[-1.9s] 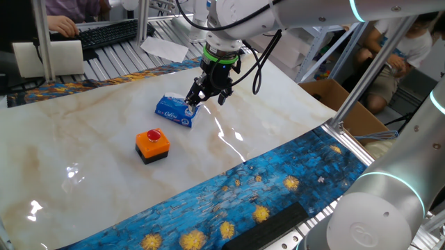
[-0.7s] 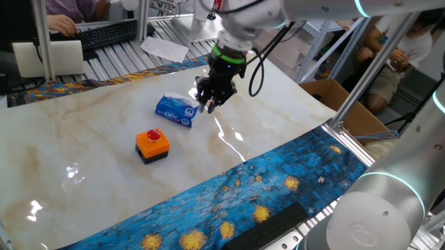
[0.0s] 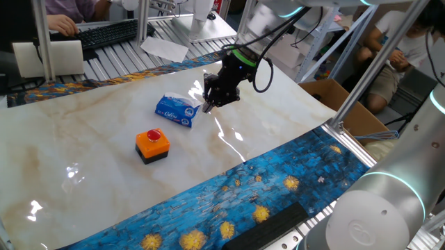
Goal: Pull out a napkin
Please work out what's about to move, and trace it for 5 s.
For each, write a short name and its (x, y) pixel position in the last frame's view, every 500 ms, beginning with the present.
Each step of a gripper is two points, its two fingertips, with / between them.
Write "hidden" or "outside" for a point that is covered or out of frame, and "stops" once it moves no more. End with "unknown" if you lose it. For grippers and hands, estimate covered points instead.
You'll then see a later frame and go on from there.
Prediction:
gripper: (203, 112)/(203, 112) (203, 112)/(203, 112) (203, 112)/(203, 112) (203, 112)/(203, 112) (203, 111)/(203, 111) (203, 111)/(203, 111) (204, 110)/(204, 110) (206, 108)/(208, 108) (200, 98)/(210, 100) (200, 91)/(210, 93) (202, 84)/(213, 84)

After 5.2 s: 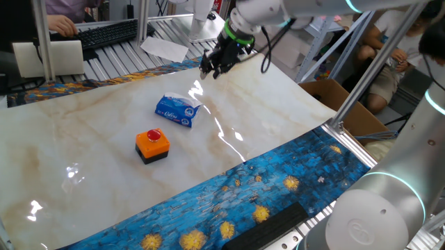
gripper: (202, 78)/(212, 78) (202, 75)/(212, 76) (202, 70)/(212, 72) (202, 64)/(211, 66) (204, 63)/(210, 62) (204, 63)/(210, 61) stops

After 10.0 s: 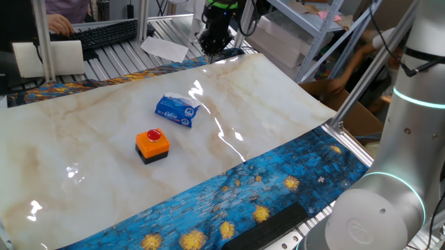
gripper: (209, 63)/(209, 63) (208, 63)/(208, 63) (207, 62)/(207, 62) (208, 63)/(208, 63) (208, 62)/(208, 62) (207, 64)/(207, 64) (205, 68)/(205, 68) (201, 74)/(201, 74) (200, 79)/(200, 79) (195, 87)/(195, 87) (193, 92)/(193, 92)

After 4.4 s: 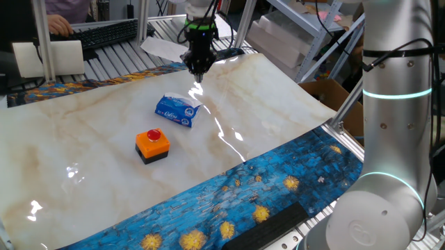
gripper: (198, 82)/(198, 82) (193, 90)/(193, 90) (192, 95)/(192, 95) (192, 99)/(192, 99) (191, 100)/(191, 100) (190, 100)/(192, 100) (183, 101)/(197, 102) (176, 104)/(201, 107) (179, 104)/(201, 106) (184, 106)/(194, 106) (189, 106)/(189, 106)

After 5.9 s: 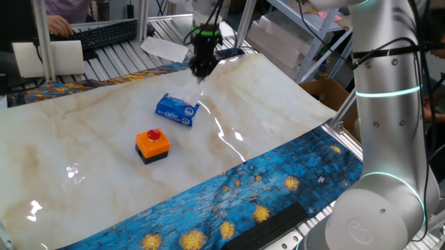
white napkin: (189, 92) (195, 86) (201, 81) (206, 79) (202, 79) (198, 79) (196, 79) (194, 77) stops
gripper: (202, 82)/(202, 82) (208, 70)/(208, 70) (211, 68)/(211, 68) (210, 63)/(210, 63) (209, 64)/(209, 64) (206, 63)/(206, 63) stops

